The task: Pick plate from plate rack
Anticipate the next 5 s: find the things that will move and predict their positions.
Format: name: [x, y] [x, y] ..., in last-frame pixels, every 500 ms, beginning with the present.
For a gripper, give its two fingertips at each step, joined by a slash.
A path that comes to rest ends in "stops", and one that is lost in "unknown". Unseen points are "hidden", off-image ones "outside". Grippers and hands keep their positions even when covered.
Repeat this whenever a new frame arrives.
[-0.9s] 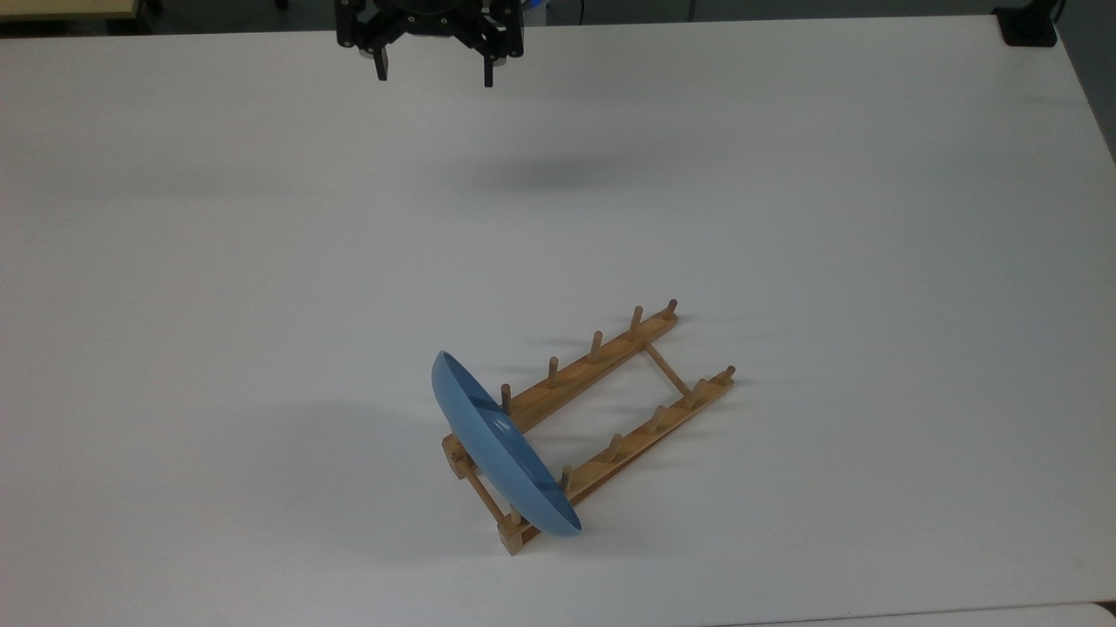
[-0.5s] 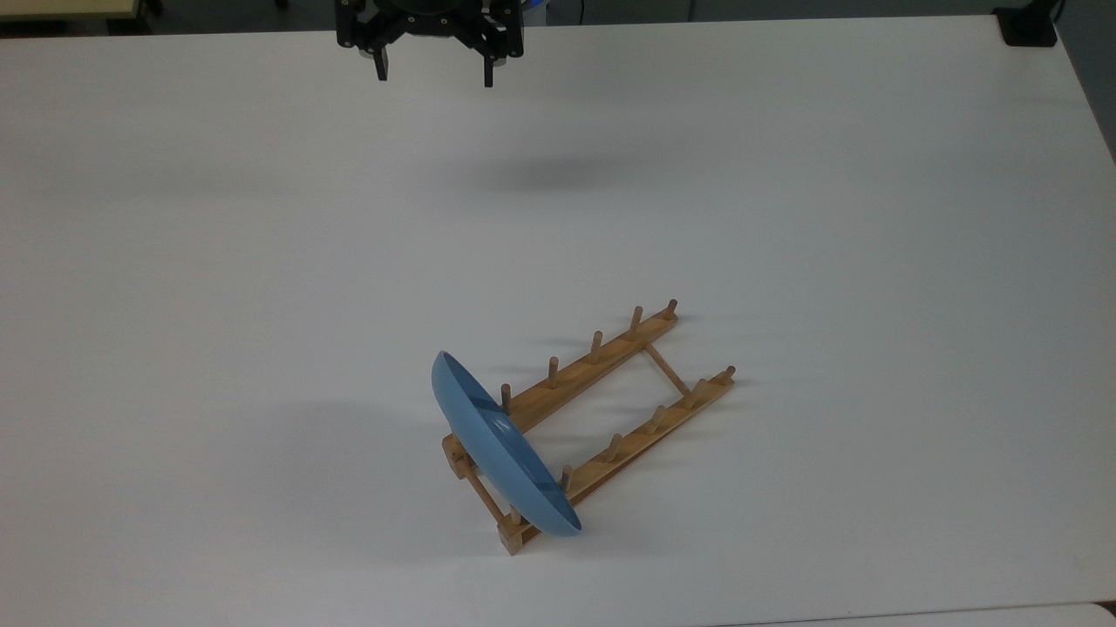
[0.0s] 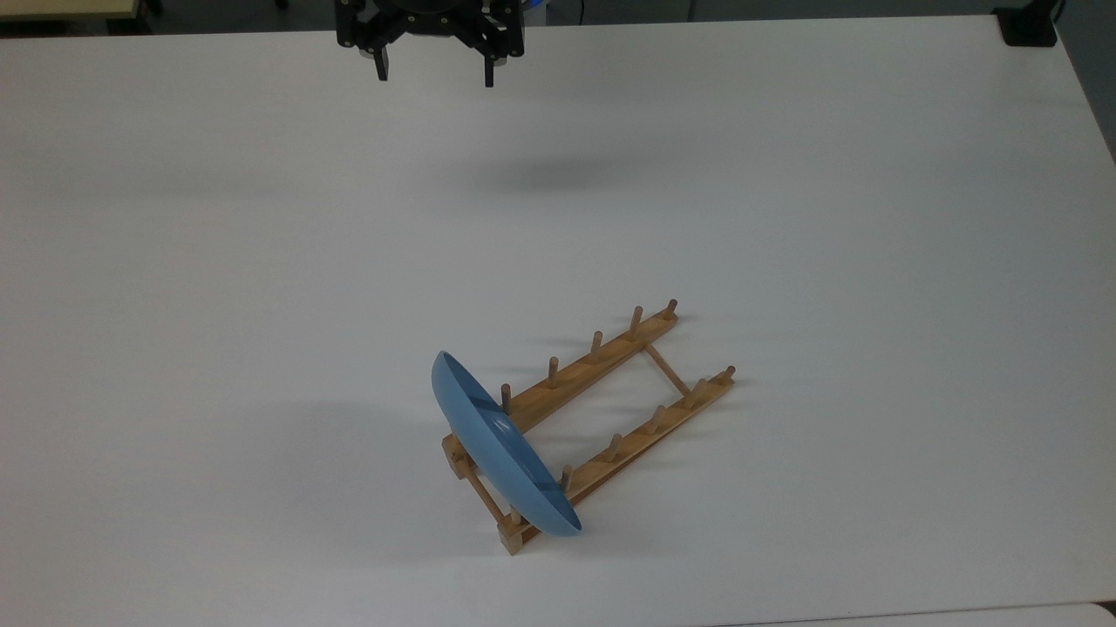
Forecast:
blue plate: [506, 444] [506, 444] [506, 444] [506, 444] [506, 444] [506, 444] [506, 444] [506, 444] [511, 450] [534, 397] [514, 333]
gripper: [388, 74]/[484, 80] [392, 139]/[496, 144] [391, 260]/[498, 273] [416, 351]/[467, 358] [418, 362]/[448, 366] [417, 373]/[454, 378] [430, 379]/[446, 381] [421, 376]/[459, 382] [435, 378]/[443, 380] [423, 342]/[431, 343] [398, 286]/[404, 287]

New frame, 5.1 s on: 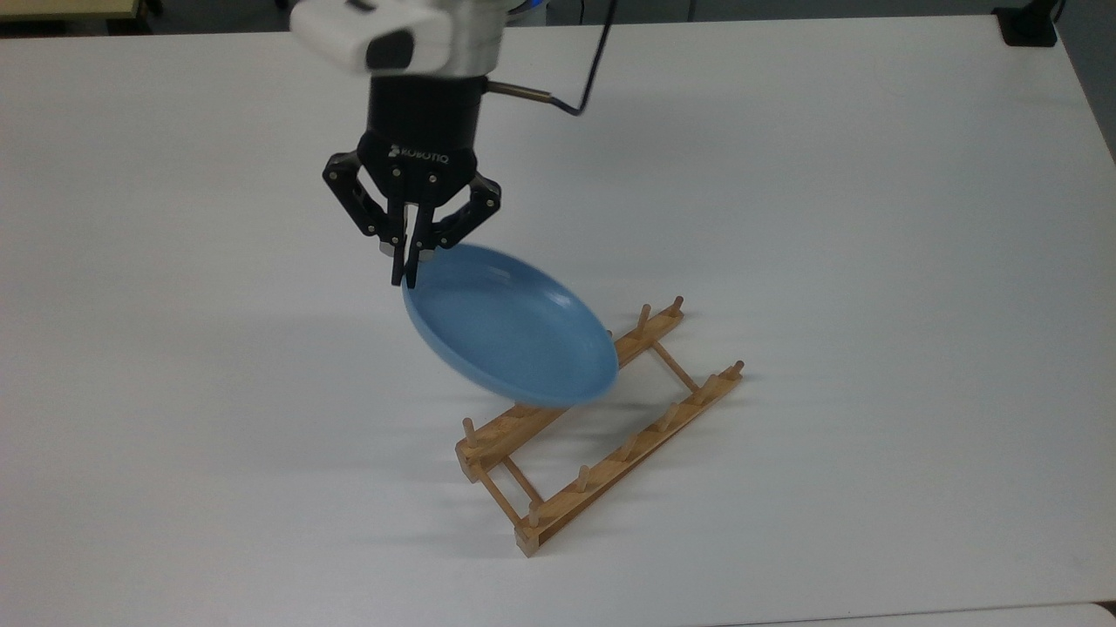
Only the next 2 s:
blue plate: [511, 326] [485, 186] [501, 177] [499, 181] [490, 186]
gripper: [398, 281]/[404, 282] [390, 205]/[394, 204] [427, 214]/[430, 212] [433, 221]/[436, 219] [407, 223]/[429, 206]

